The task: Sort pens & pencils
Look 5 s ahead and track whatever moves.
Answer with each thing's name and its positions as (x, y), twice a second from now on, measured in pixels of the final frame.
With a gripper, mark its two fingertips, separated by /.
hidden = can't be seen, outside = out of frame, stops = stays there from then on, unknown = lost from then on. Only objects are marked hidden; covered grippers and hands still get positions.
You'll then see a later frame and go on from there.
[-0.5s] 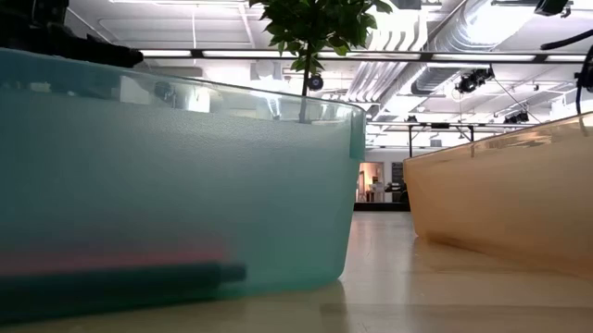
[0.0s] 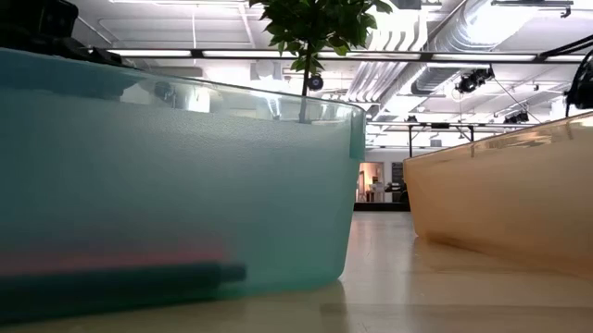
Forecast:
robot's right gripper: outside outside outside outside outside outside outside (529, 37)/(502, 57) (504, 73)/(484, 89) (475, 109)/(463, 121) (478, 77)/(466, 92)

